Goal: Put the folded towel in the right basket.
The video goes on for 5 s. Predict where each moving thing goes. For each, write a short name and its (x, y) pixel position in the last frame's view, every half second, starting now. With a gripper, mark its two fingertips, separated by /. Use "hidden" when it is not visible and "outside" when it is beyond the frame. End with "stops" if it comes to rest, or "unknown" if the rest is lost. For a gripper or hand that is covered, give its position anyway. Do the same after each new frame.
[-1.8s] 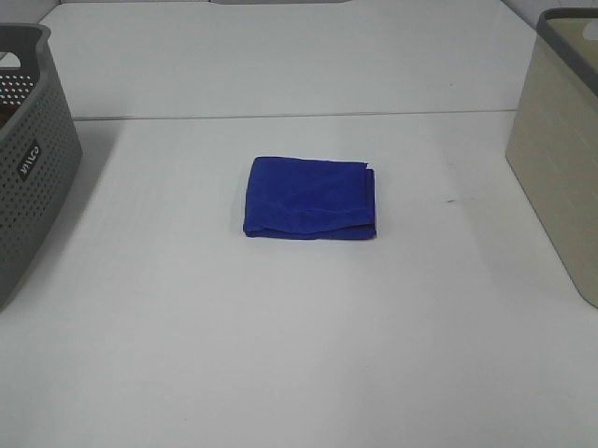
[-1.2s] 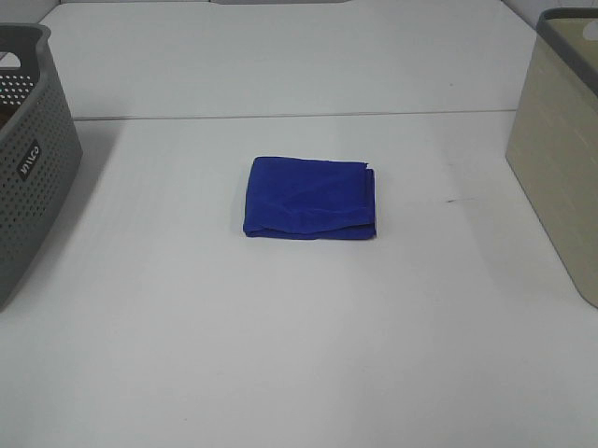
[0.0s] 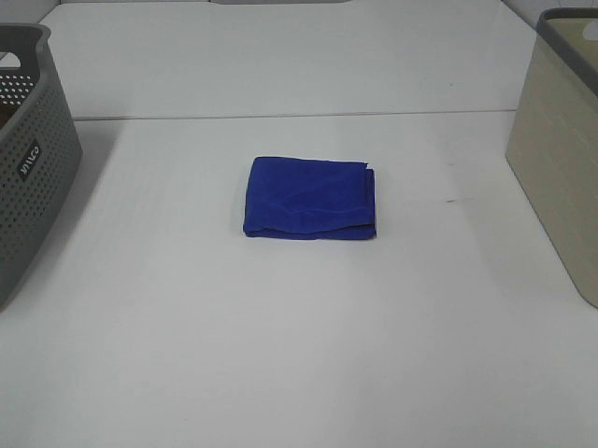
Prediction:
folded blue towel: (310, 198) (310, 198) (310, 198) (310, 198) (310, 198) (310, 198) (310, 198) (310, 198) (310, 198) (281, 198) (257, 198)
black robot gripper: outside outside outside outside outside outside outside outside (337, 182)/(399, 209) (306, 193)/(338, 207) (281, 203)/(290, 205)

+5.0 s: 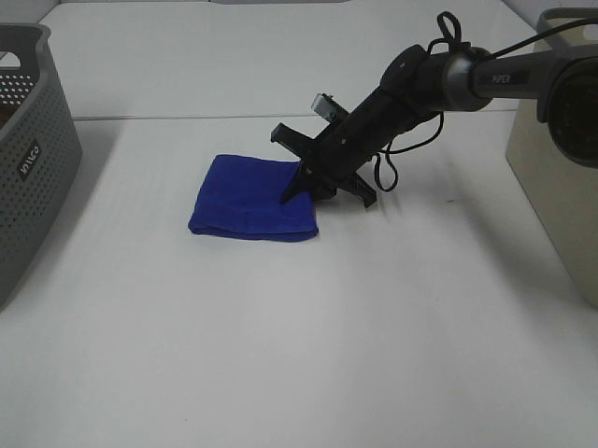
folded blue towel: (257, 198) (311, 96) (386, 2) hidden hidden hidden hidden hidden hidden hidden hidden

